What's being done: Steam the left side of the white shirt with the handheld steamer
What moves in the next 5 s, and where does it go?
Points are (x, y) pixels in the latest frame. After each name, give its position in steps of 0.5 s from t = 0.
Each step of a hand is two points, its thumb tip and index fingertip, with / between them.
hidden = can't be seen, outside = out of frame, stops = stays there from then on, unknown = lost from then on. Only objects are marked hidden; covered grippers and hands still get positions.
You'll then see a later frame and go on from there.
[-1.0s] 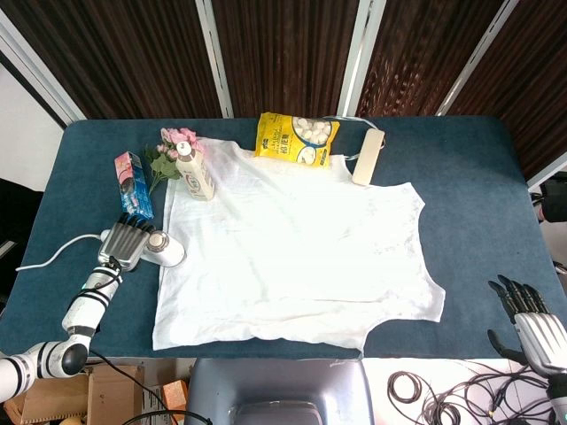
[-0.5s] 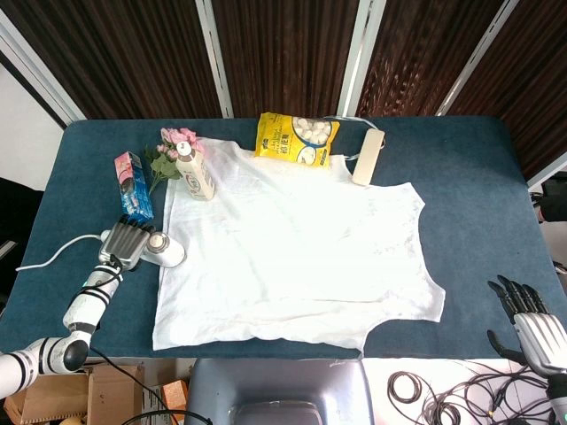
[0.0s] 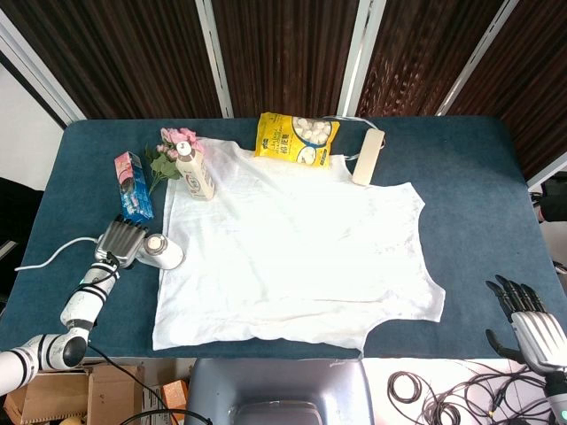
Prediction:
white handheld steamer: (144, 249) (145, 251) (145, 257) (147, 258) (147, 257) (149, 258) (153, 259) (161, 257) (173, 249) (206, 243) (217, 244)
left robot hand: (132, 261)/(145, 231) (132, 263)/(144, 235) (133, 264)/(143, 239) (135, 265)/(144, 241) (136, 265)/(145, 241) (137, 265)/(148, 242) (144, 268)/(150, 248) (150, 268)/(154, 248) (157, 262)/(160, 241) (193, 256)/(194, 236) (207, 255)/(209, 236)

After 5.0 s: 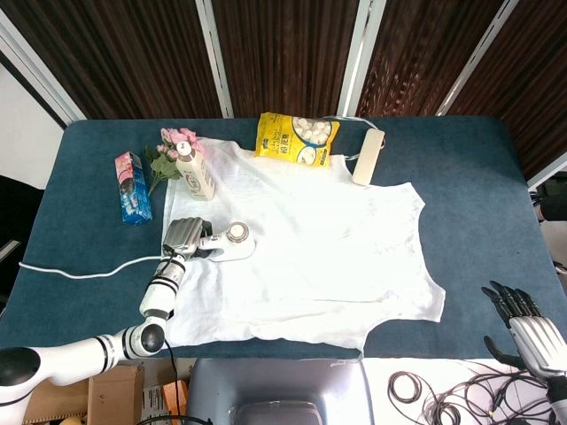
white handheld steamer: (217, 244) (191, 227) (200, 242) (221, 273) (216, 243) (223, 237) (233, 263) (220, 276) (184, 252) (170, 256) (167, 257)
left robot hand: (207, 255)/(209, 236) (181, 238)/(182, 219) (190, 253)/(192, 234) (211, 283)/(213, 263) (206, 253)/(208, 235) (214, 249)/(214, 230) (224, 277)/(227, 256) (209, 289)/(214, 268) (171, 265)/(174, 244) (156, 269)/(160, 247) (161, 270)/(164, 222)

